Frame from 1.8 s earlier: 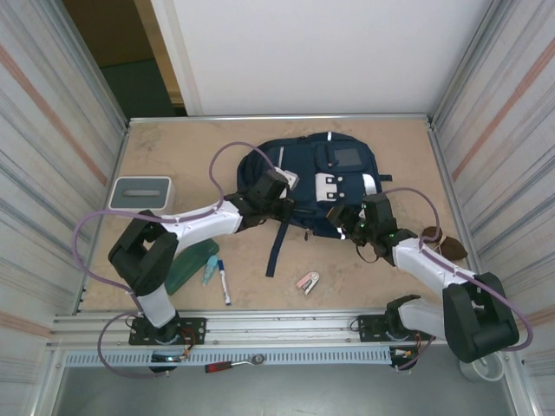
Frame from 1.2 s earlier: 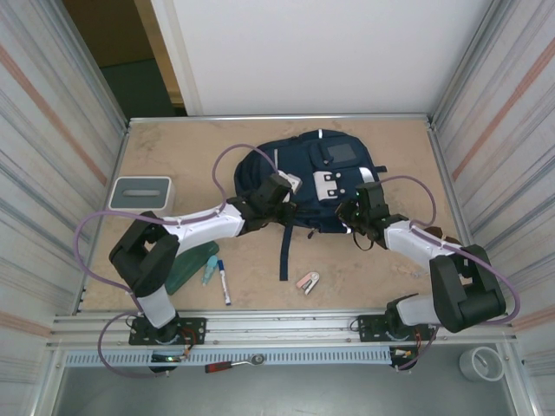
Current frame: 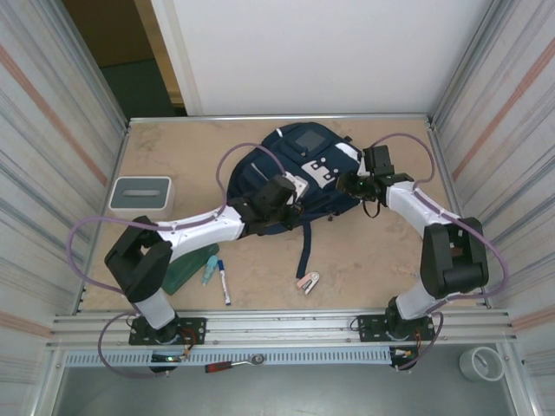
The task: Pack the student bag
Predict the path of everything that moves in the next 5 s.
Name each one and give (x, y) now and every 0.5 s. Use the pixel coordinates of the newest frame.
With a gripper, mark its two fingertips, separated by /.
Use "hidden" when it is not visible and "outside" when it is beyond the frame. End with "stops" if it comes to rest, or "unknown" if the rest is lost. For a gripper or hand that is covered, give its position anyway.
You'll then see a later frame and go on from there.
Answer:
navy blue backpack: (297, 177) (299, 176) (302, 176) (306, 175) (308, 174) (309, 174) (309, 175) (307, 175) (312, 174) (314, 176) (315, 178)
robot's left gripper: (296, 206)/(297, 207) (302, 207)/(303, 207) (298, 209)/(299, 209) (288, 198)/(289, 198) (282, 198)/(283, 198) (283, 194)/(284, 194) (285, 199)/(286, 199) (293, 200)/(294, 200) (275, 189)/(275, 190) (256, 183)/(257, 184) (281, 175)/(281, 175)
robot's right gripper: (341, 185)/(351, 187) (326, 214)/(343, 225) (332, 211)/(332, 211) (339, 207)/(339, 207) (333, 208)/(333, 208) (336, 204)/(336, 204) (320, 213)/(320, 213) (314, 214)/(314, 214) (324, 207)/(324, 207) (340, 209)/(340, 209) (360, 185)/(365, 188)

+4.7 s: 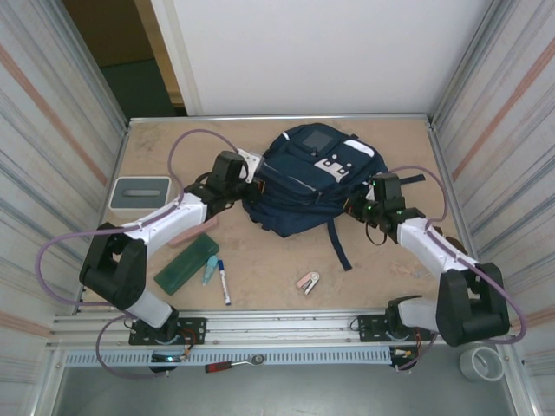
navy blue backpack: (314, 178) (315, 178) (316, 178) (317, 179) (317, 179) (317, 179) (315, 184) (314, 191) stops
robot's left gripper: (260, 183)/(261, 183) (285, 173)/(285, 173) (290, 177)/(291, 177) (292, 183)/(293, 183) (288, 184)/(289, 184) (288, 184)/(288, 184) (273, 177)/(273, 177) (267, 170)/(267, 170) (269, 175)/(270, 176) (268, 177)/(269, 178) (272, 174)/(273, 174)
robot's right gripper: (348, 205)/(348, 205) (358, 184)/(369, 192) (324, 206)/(339, 217) (339, 205)/(339, 205) (336, 201)/(350, 202) (306, 200)/(322, 189) (323, 185)/(324, 184) (336, 184)/(339, 182) (295, 190)/(315, 175) (289, 186)/(298, 178) (309, 175)/(309, 175)

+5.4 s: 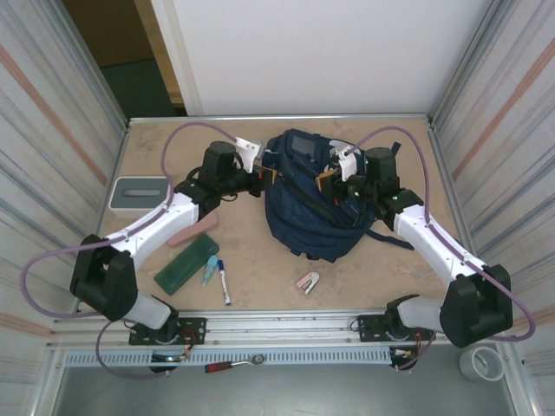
navy blue backpack: (318, 194) (321, 194) (321, 195) (320, 196) (318, 196) (316, 194) (317, 189) (314, 187) (311, 186) (307, 185) (306, 184)
robot's left gripper: (273, 173)/(273, 173) (275, 169)/(275, 169) (276, 156)/(276, 156) (284, 149)/(284, 150) (284, 146)/(284, 146) (274, 145)/(280, 145) (220, 146)/(238, 143) (250, 166)/(270, 168) (249, 180)/(252, 180) (239, 190)/(252, 190) (199, 223)/(222, 221)
robot's right gripper: (320, 178)/(320, 178) (316, 181)/(316, 181) (310, 179)/(310, 179) (299, 173)/(299, 173) (286, 170)/(286, 170) (287, 168)/(287, 168) (308, 134)/(308, 134) (298, 132)/(298, 132) (320, 124)/(320, 124) (314, 122)/(314, 122) (298, 127)/(298, 127)

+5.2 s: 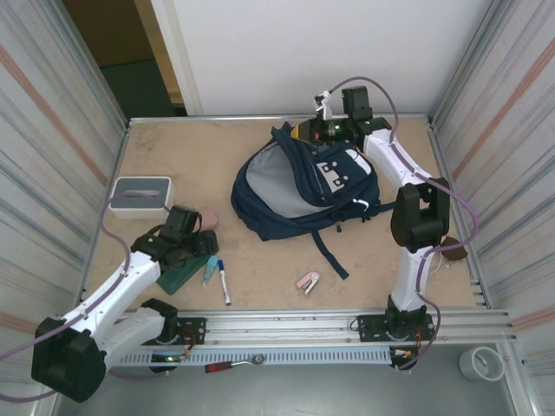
pink pencil case: (191, 226) (191, 226) (186, 224) (182, 219) (181, 211) (196, 191) (234, 168) (280, 174) (299, 174) (301, 178) (302, 179)
robot's left gripper: (187, 245)/(211, 241) (193, 216)/(221, 219) (192, 214)/(214, 227) (179, 208)/(201, 218) (184, 208)/(199, 213) (191, 188)/(200, 192) (241, 154)/(248, 151) (277, 165)/(282, 159) (284, 166)/(298, 154) (283, 165)/(295, 159) (280, 178)/(295, 173)
robot's right gripper: (293, 134)/(293, 134) (290, 146)/(290, 146) (296, 145)/(296, 145) (296, 149)/(296, 149) (296, 150)/(296, 150) (297, 148)/(297, 148) (301, 137)/(301, 137) (302, 127)/(302, 127) (303, 126)/(303, 126) stops

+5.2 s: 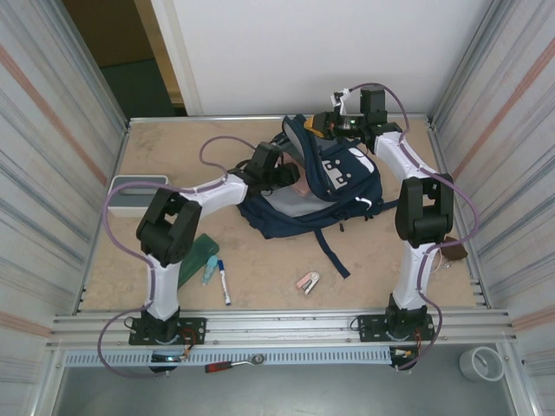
dark green case: (186, 263) (186, 263) (186, 263) (187, 263) (188, 262) (203, 234) (206, 227) (206, 227) (205, 226) (202, 226) (199, 225)
robot's left gripper: (282, 178)/(296, 174) (302, 168)/(308, 165) (280, 176)/(298, 174) (205, 226)/(231, 226) (186, 268)/(210, 258) (203, 240)/(224, 230) (199, 206)/(229, 206) (198, 222)/(227, 228) (194, 220)/(223, 227) (189, 218)/(218, 222) (186, 223)/(215, 226)
robot's right gripper: (306, 125)/(306, 125) (300, 124)/(300, 124) (310, 127)/(310, 127) (303, 133)/(304, 133) (303, 135)/(303, 136) (306, 136)/(306, 137) (305, 140)/(306, 141) stops

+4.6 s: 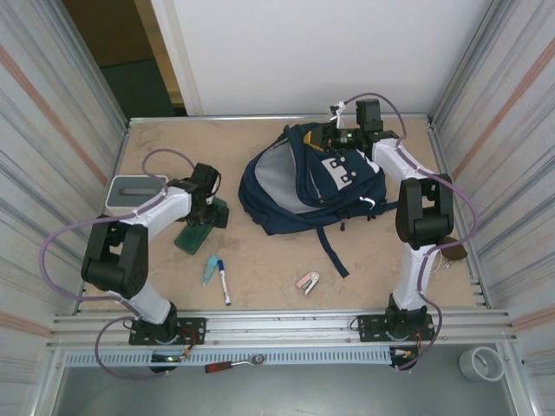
dark green case: (201, 225) (199, 224) (196, 220) (229, 196) (263, 172) (232, 182) (226, 185) (255, 179) (284, 174) (298, 180) (302, 179)
robot's left gripper: (190, 217)/(219, 222) (184, 224)/(213, 226) (186, 225)/(207, 223) (209, 195)/(229, 191) (255, 181)/(272, 173) (210, 187)/(227, 177) (207, 200)/(225, 190) (246, 188)/(263, 180) (281, 174)/(297, 164) (279, 183)/(298, 172) (294, 182)/(301, 178)
robot's right gripper: (305, 140)/(306, 141) (304, 140)/(305, 141) (304, 140)/(305, 142) (304, 140)/(305, 141) (307, 138)/(309, 140) (272, 173)/(289, 168) (275, 176)/(276, 175) (307, 138)/(308, 138) stops

